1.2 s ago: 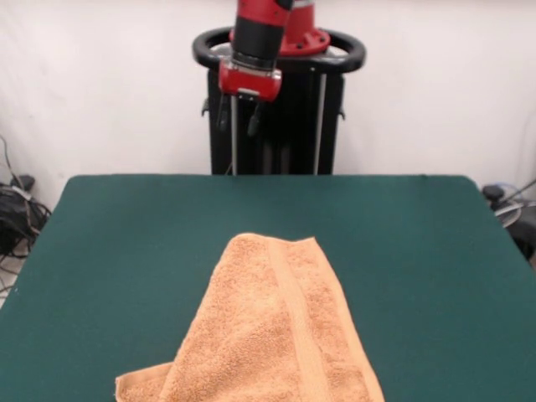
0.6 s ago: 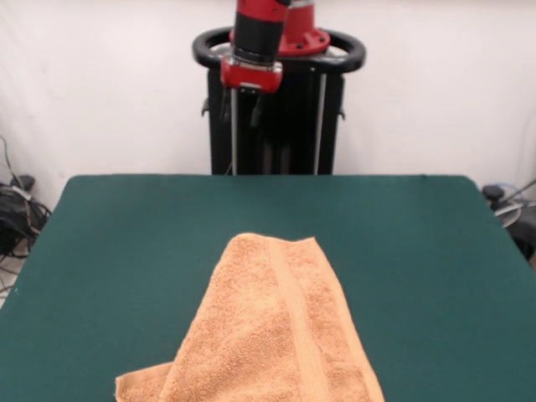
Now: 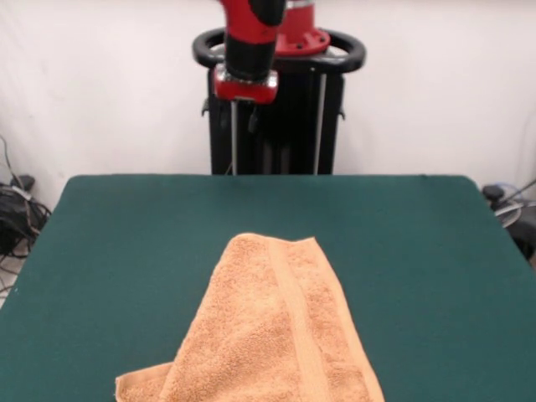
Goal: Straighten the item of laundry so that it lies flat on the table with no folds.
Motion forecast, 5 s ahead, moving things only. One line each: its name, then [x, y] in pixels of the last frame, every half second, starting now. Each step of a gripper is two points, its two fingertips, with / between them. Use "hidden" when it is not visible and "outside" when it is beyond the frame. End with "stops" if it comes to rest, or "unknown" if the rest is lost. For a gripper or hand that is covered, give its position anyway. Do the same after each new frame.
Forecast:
gripper: [250, 129]/[229, 128] [217, 187]/[193, 184] [211, 246]/[185, 243] [207, 277]/[181, 274] [206, 278]/[180, 275] [207, 278]/[180, 275] [209, 279]/[183, 275] [212, 280]/[186, 277] [217, 283]/[192, 277] stops

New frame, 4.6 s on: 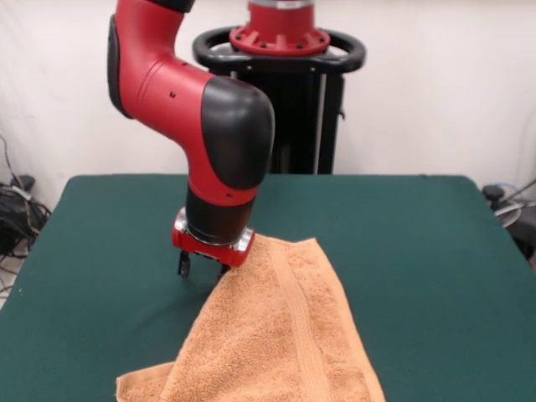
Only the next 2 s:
orange towel: [267, 338] [267, 338] [267, 338] [287, 346] [313, 359]
gripper: [219, 284]/[193, 277] [219, 285]/[194, 277] [220, 285]/[195, 277] [252, 299]/[226, 291] [309, 333]/[281, 327]

